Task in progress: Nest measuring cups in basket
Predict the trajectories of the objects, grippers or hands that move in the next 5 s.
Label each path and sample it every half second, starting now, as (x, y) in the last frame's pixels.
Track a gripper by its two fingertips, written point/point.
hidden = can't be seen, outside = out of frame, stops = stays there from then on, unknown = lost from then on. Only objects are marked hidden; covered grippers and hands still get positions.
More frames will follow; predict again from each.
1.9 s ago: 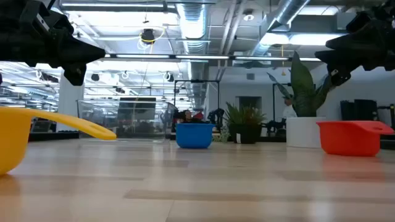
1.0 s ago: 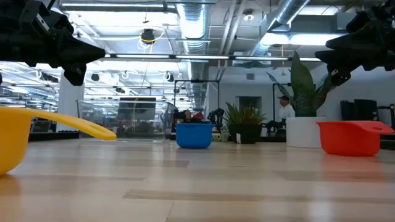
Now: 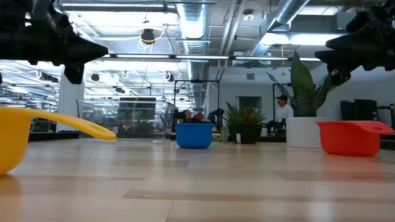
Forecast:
red measuring cup: (352, 137) (352, 137) (352, 137) (352, 137) (352, 137) (352, 137) (352, 137) (353, 137) (349, 134) (342, 130) (342, 130)
robot's left gripper: (107, 53)/(107, 53) (109, 59)/(109, 59) (109, 60)/(109, 60) (110, 68)/(110, 68) (104, 1)/(104, 1) outside (167, 1)/(167, 1) (168, 15)/(168, 15) (163, 26)/(163, 26) (158, 31)/(158, 31) (157, 33)/(157, 33)
robot's right gripper: (329, 45)/(317, 57) (329, 45)/(317, 57) (329, 18)/(317, 34) (322, 7)/(313, 24) outside outside (336, 31)/(336, 39) (331, 95)/(335, 96) (349, 138)/(354, 136) (305, 86)/(311, 87) (321, 78)/(327, 80)

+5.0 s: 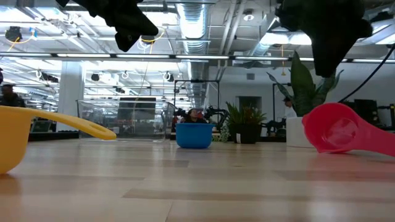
red measuring cup: (342, 130) (342, 130) (342, 130) (312, 112) (281, 94) (251, 75) (208, 73) (165, 71) (139, 81) (139, 94) (135, 105)
robot's left gripper: (157, 33)/(157, 33) (157, 33)/(157, 33) (151, 42)/(151, 42) (151, 41)/(151, 41) (151, 41)/(151, 41) (136, 44)/(136, 44) (86, 62)/(86, 62) (88, 63)/(88, 63) (83, 60)/(83, 60) stops
robot's right gripper: (321, 78)/(327, 80) (315, 80)/(324, 83) (327, 104)/(341, 98) (337, 123)/(348, 111) (342, 114)/(343, 113) (254, 68)/(254, 68) (180, 37)/(180, 37) (158, 56)/(158, 56) (147, 78)/(148, 78) (146, 96)/(146, 96) (147, 97)/(149, 98)

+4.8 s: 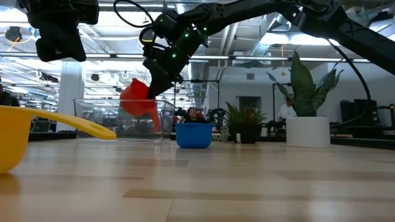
red measuring cup: (139, 102) (129, 111) (118, 120) (108, 129) (108, 129) (108, 129) (108, 129) (108, 129) (113, 129) (120, 129) (122, 129)
robot's left gripper: (83, 60)/(83, 60) (83, 60)/(83, 60) (83, 60)/(83, 60) (108, 62)/(108, 62) (112, 100)/(112, 100) (120, 112)/(120, 112) (110, 120)/(110, 120) (117, 121)/(117, 121) (123, 122)/(123, 122) (129, 122)/(129, 122) (131, 87)/(131, 87)
robot's right gripper: (146, 97)/(148, 97) (145, 97)/(150, 98) (145, 83)/(153, 86) (195, 43)/(199, 49) (238, 18)/(241, 21) (276, 11)/(279, 13) (282, 12)/(285, 14) (283, 9)/(286, 11) outside outside outside

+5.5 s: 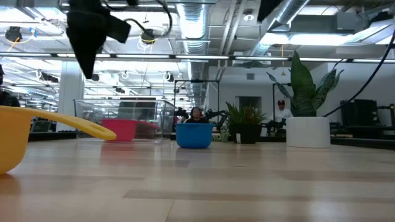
robot's left gripper: (91, 79)/(91, 79) (104, 80)/(104, 80) (87, 76)/(87, 76) (79, 56)/(79, 56) (84, 37)/(84, 37) (84, 40)/(84, 40) (84, 41)/(84, 41) (84, 41)/(84, 41) (84, 45)/(84, 45) (84, 48)/(84, 48) (84, 50)/(84, 50)
robot's right gripper: (257, 26)/(258, 24) (225, 69)/(225, 68) (217, 92)/(216, 91) (210, 90)/(207, 91) (213, 85)/(210, 86) (214, 61)/(213, 62) (195, 53)/(195, 54) (200, 80)/(196, 78) (199, 112)/(192, 107) (200, 138)/(193, 130) (198, 137)/(198, 136)

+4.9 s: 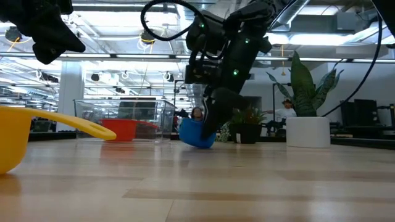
blue measuring cup: (198, 133) (185, 98) (150, 23) (144, 24) (135, 51) (131, 74) (131, 83) (130, 93) (130, 99) (128, 100) (125, 110)
robot's right gripper: (200, 138)/(200, 137) (166, 87)/(167, 87) (138, 2)/(138, 3) (135, 8)/(135, 8) (126, 33)/(126, 33) (120, 55)/(121, 55) (116, 73)/(116, 73) (118, 75)/(118, 76) (114, 85)/(115, 85) (113, 84)/(115, 86) (111, 82)/(119, 88)

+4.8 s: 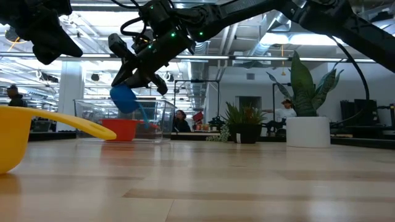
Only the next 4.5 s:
blue measuring cup: (127, 101) (122, 124) stops
robot's left gripper: (81, 55)/(81, 55) (81, 55)/(81, 55) (81, 55)/(81, 55) (78, 55)/(78, 55) (98, 63)/(98, 63) (91, 83)/(91, 83) (75, 62)/(75, 62) outside outside outside
robot's right gripper: (112, 82)/(117, 87) (111, 81)/(120, 89) (107, 81)/(115, 89) (148, 46)/(150, 47) outside outside outside (365, 37)/(365, 37) stops

